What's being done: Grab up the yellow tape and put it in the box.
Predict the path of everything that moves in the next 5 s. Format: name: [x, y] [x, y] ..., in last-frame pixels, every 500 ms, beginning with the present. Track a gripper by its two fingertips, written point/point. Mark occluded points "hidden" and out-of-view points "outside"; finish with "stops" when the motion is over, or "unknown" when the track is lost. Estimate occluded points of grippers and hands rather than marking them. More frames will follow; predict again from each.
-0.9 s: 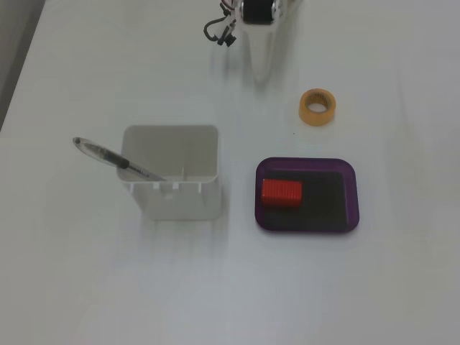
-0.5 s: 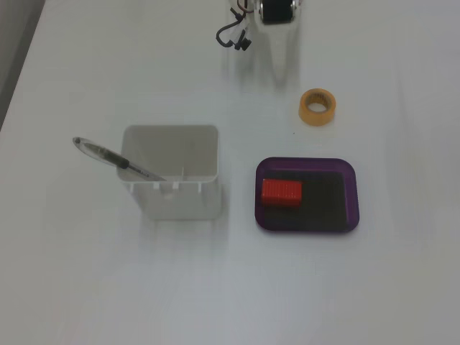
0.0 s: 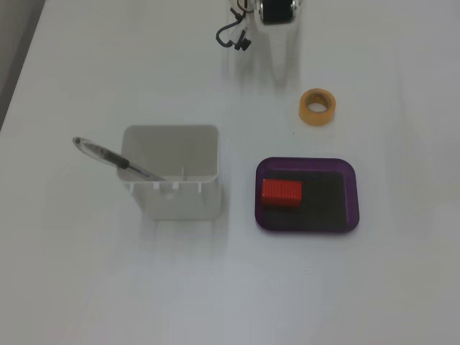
yellow tape roll: [317, 107] [317, 107] [317, 107] [317, 107] [316, 106] [313, 105] [323, 99] [341, 91] [332, 127] [323, 164] [330, 183]
gripper: [279, 69]/[279, 69] [282, 55]/[283, 59] [308, 56]/[319, 73] [318, 67]/[330, 83] [314, 81]/[325, 97] [303, 89]/[310, 102] [310, 87]/[310, 87] [338, 88]/[338, 88] [354, 144]/[354, 144] [320, 172]/[320, 172] [323, 171]/[323, 171]

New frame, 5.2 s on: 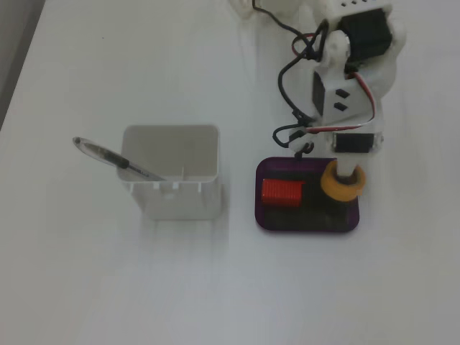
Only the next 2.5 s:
yellow tape roll: [343, 180] [340, 180] [331, 189] stops
gripper: [342, 166]/[342, 167] [342, 166]/[342, 167] [340, 162]/[340, 174] [356, 63]/[357, 71] outside [290, 37]/[291, 38]

